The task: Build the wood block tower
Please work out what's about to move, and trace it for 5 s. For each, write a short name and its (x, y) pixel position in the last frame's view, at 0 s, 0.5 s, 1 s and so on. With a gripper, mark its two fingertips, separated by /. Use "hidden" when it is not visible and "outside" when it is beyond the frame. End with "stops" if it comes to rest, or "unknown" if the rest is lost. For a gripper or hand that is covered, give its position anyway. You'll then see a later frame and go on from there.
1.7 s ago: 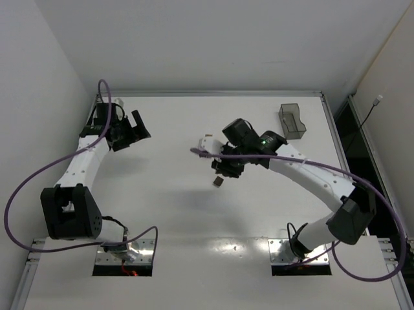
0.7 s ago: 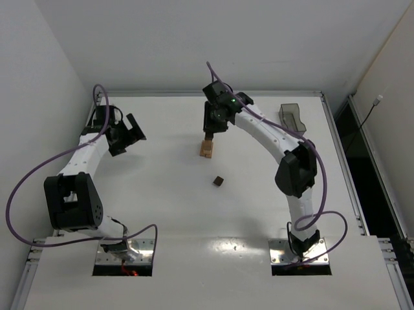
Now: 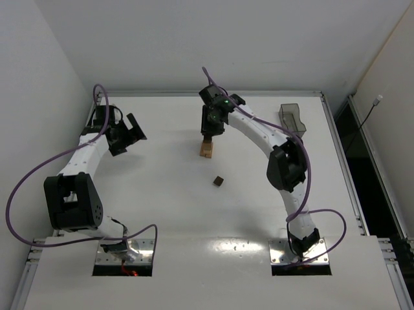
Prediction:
robot's right gripper: (205, 134)/(209, 134) (207, 132)/(211, 133) (207, 133)/(212, 134) (206, 133)/(211, 133) (206, 134)/(211, 134) (206, 136)/(211, 136) (206, 136)/(210, 137) (205, 137)/(210, 138) (205, 137)/(210, 138) (203, 138)/(211, 139) (196, 137)/(212, 135)

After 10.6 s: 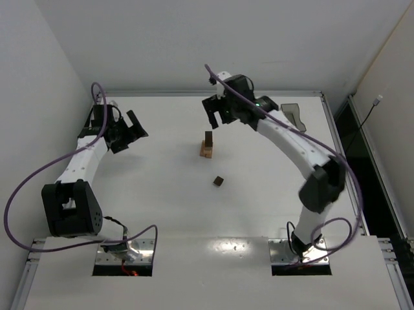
robot's left gripper: (130, 146)/(148, 135) (137, 146)/(155, 139) (140, 147)/(160, 142) (187, 171)/(193, 194) (195, 183)/(194, 190) (211, 178)/(209, 188) (215, 182)/(213, 192) (222, 180)/(220, 190) (222, 181)/(221, 188) (220, 183)/(220, 187) (223, 181)/(223, 181)
robot's right gripper: (211, 121)/(229, 112) (247, 194)/(245, 175) (221, 190)/(221, 180) (264, 167)/(271, 161) (291, 158)/(303, 154) (292, 156)/(303, 153) (295, 153)/(307, 151) stops

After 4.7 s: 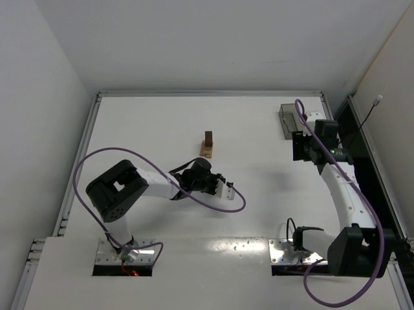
small dark wood block: (220, 179) hidden hidden hidden hidden hidden hidden (235, 180) (230, 153) (226, 144) (224, 143)
robot's left gripper: (221, 183)/(221, 183) (227, 176)/(227, 177) (225, 170)/(227, 180) (230, 165)/(232, 174) (226, 164)/(228, 171) (224, 167)/(225, 170) (224, 170)/(225, 172) (241, 177)/(241, 179) (235, 150)/(236, 150) (231, 138)/(231, 137) (229, 139)/(229, 139)
robot's right gripper: (294, 152)/(306, 151) (293, 151)/(305, 150) (292, 150)/(304, 149) (292, 151)/(304, 150) (292, 151)/(304, 150) (291, 152)/(304, 150) (292, 152)/(304, 150) (290, 151)/(302, 149) (268, 159)/(281, 147) (241, 169)/(247, 155) (231, 152)/(237, 141)

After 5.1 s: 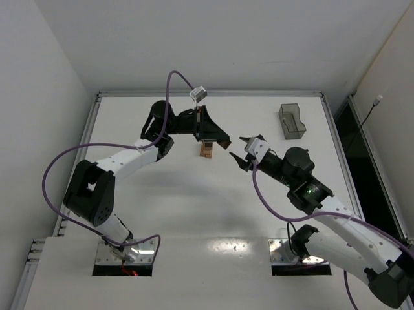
small dark wood block: (224, 143) (224, 144) (224, 145) (224, 145) (225, 145) (226, 146) (221, 141) (214, 133) hidden hidden hidden
robot's left gripper: (229, 139)/(229, 139) (229, 140)/(229, 140) (229, 140)/(229, 140) (229, 140)/(229, 140) (230, 140)/(230, 140) (227, 142)/(231, 140) (166, 117)/(180, 111) (147, 119)/(166, 111) (146, 120)/(165, 112) (148, 123)/(166, 115) (149, 123)/(167, 115)
robot's right gripper: (230, 152)/(236, 140) (227, 151)/(234, 139) (222, 153)/(228, 141) (222, 152)/(226, 143) (224, 149)/(227, 143) (224, 150)/(227, 145) (222, 144)/(225, 140) (214, 135)/(219, 135) (204, 135)/(209, 135) (202, 132)/(206, 131) (202, 130)/(207, 130)

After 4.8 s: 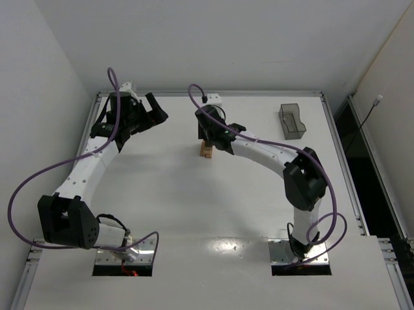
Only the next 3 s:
robot's left gripper: (148, 123)/(167, 115) (149, 124)/(167, 116) (151, 126)/(169, 117) (151, 126)/(168, 117) (152, 127)/(169, 118) (150, 131)/(168, 123) (138, 143)/(159, 140)
robot's right gripper: (202, 130)/(207, 130) (204, 134)/(208, 134) (206, 134)/(210, 133) (205, 135)/(210, 135) (202, 136)/(213, 135) (207, 135)/(226, 130) (261, 144)/(283, 134)

